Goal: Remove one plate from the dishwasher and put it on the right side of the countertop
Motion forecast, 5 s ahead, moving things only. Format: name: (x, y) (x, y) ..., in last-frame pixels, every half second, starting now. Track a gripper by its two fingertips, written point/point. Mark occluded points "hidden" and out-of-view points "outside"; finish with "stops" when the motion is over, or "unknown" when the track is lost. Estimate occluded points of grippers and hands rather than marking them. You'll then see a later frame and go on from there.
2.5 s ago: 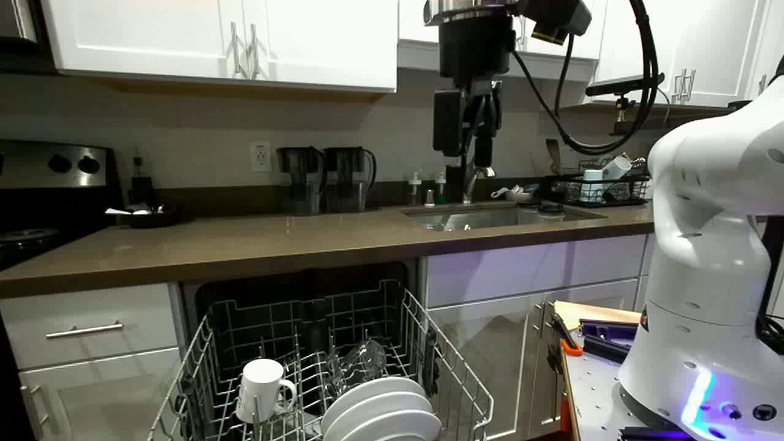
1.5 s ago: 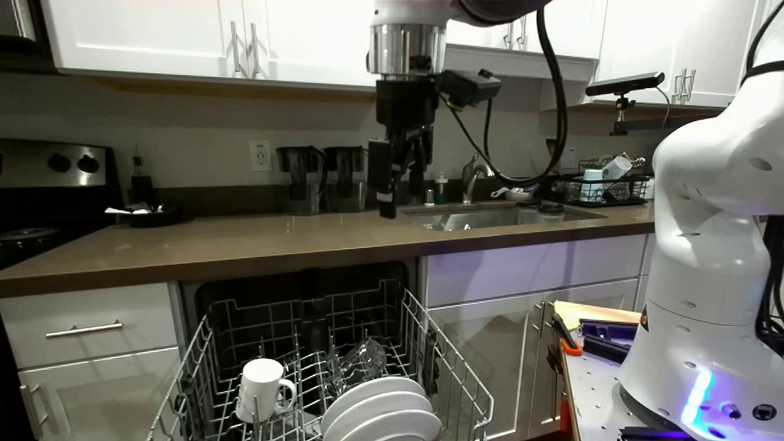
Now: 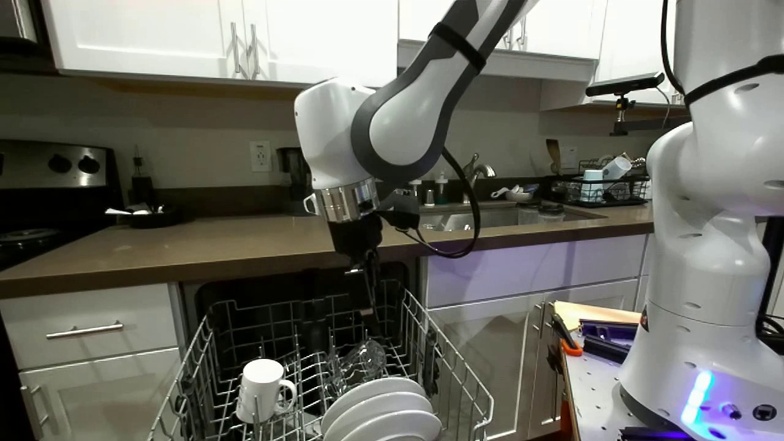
gripper: (377, 293)/(372, 323) (372, 297)/(367, 328) (363, 324)/(359, 357) (366, 342)/(370, 374) (362, 359)/(369, 389) (361, 377)/(366, 402) (365, 391)/(367, 404) (364, 390)/(365, 401) (362, 392)/(363, 396) (360, 384)/(362, 400) (364, 391)/(365, 394)

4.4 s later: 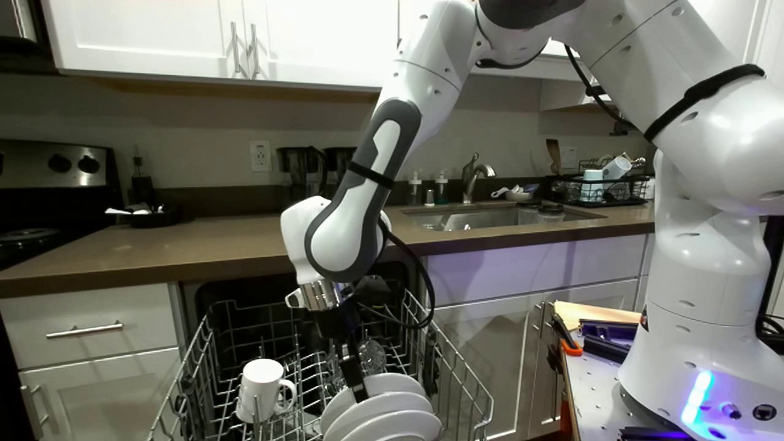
white plate: (374, 416) (374, 415) (374, 401) (375, 383) (373, 396) (372, 415) stops
gripper: (361, 386)/(363, 399) (363, 391)/(363, 396) (368, 379)/(368, 381) (368, 359)/(368, 360) (364, 346)/(365, 347) (371, 335)/(372, 336) (368, 329)/(370, 338) (368, 328)/(371, 343) (367, 341)/(369, 361) (367, 360)/(368, 378) (365, 372)/(365, 385)

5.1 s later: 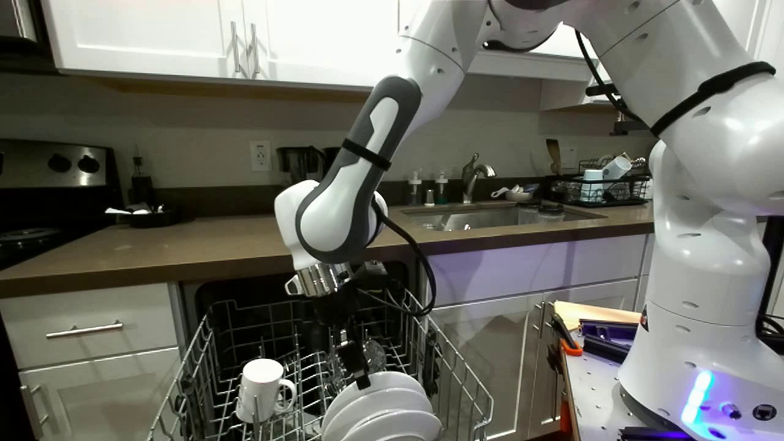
white plate: (374, 416) (374, 416) (376, 416) (377, 411) (378, 405) (378, 399) (374, 394) (374, 388) (373, 394) (371, 412) (373, 419)
gripper: (365, 372)/(365, 386) (363, 379)/(364, 391) (368, 391)/(368, 393) (369, 390)/(369, 392) (370, 380)/(370, 382) (367, 371)/(367, 373) (362, 367)/(362, 368) (363, 362)/(363, 364) (365, 352)/(365, 354) (360, 326)/(360, 327) (360, 319)/(361, 324)

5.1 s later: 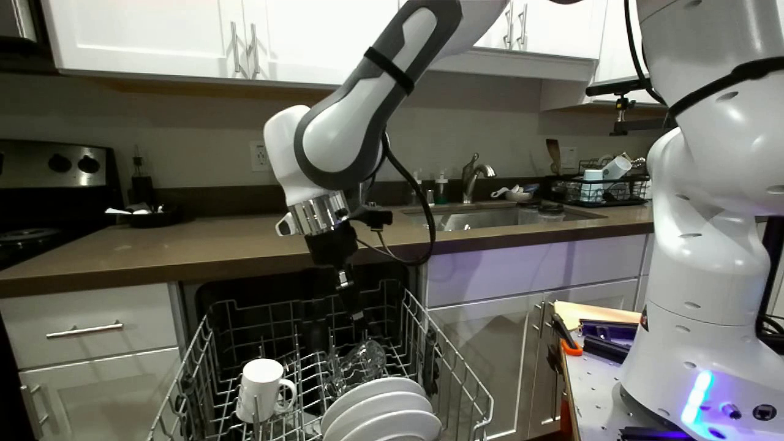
white plate: (374, 419) (374, 419) (374, 419) (374, 419) (374, 419) (374, 419) (374, 419) (374, 418) (373, 415) (371, 406) (364, 387)
gripper: (362, 320)/(363, 328) (358, 334)/(362, 353) (355, 349)/(361, 372) (356, 365)/(360, 383) (355, 372)/(360, 391) (361, 385)/(365, 397) (364, 390)/(367, 401) (367, 399)/(369, 404) (367, 397)/(368, 401) (366, 386)/(366, 388) (359, 368)/(360, 370)

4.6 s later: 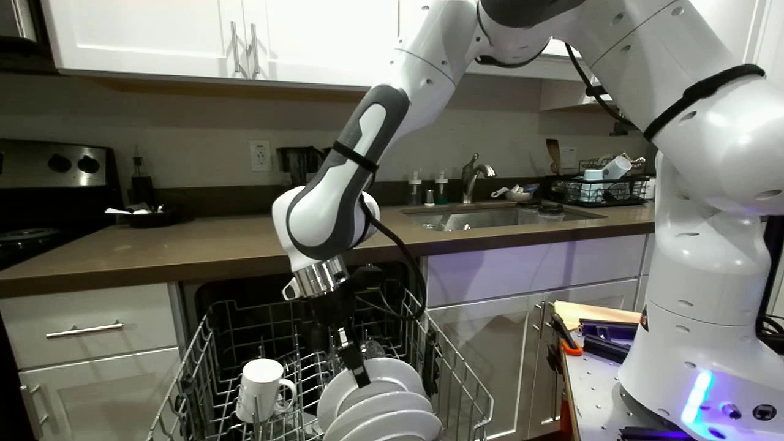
white plate: (370, 402) (363, 383) (358, 374) (354, 362) (351, 350) (348, 339) (340, 316) (331, 290) (327, 264) (326, 246) (324, 237)
gripper: (365, 383)/(365, 385) (358, 364)/(358, 367) (355, 354)/(355, 356) (352, 346)/(352, 349) (349, 335)/(350, 339) (347, 326)/(348, 330) (343, 309)/(343, 313) (333, 282)/(333, 286) (327, 253)/(327, 258) (327, 236)/(327, 240) (320, 221)/(320, 226)

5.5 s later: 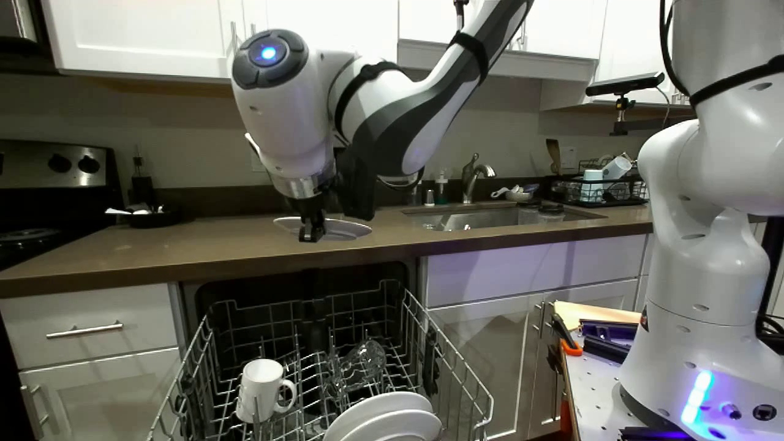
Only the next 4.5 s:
white plate: (322, 229) (322, 232) (318, 235) (314, 234) (309, 233) stops
gripper: (320, 225)/(319, 230) (318, 232)/(317, 237) (314, 235)/(313, 240) (309, 233)/(308, 237) (303, 233)/(302, 237) (297, 236)/(296, 240) (292, 236)/(291, 240) (292, 234)/(291, 238) (296, 237)/(294, 242) (299, 238)/(295, 249)

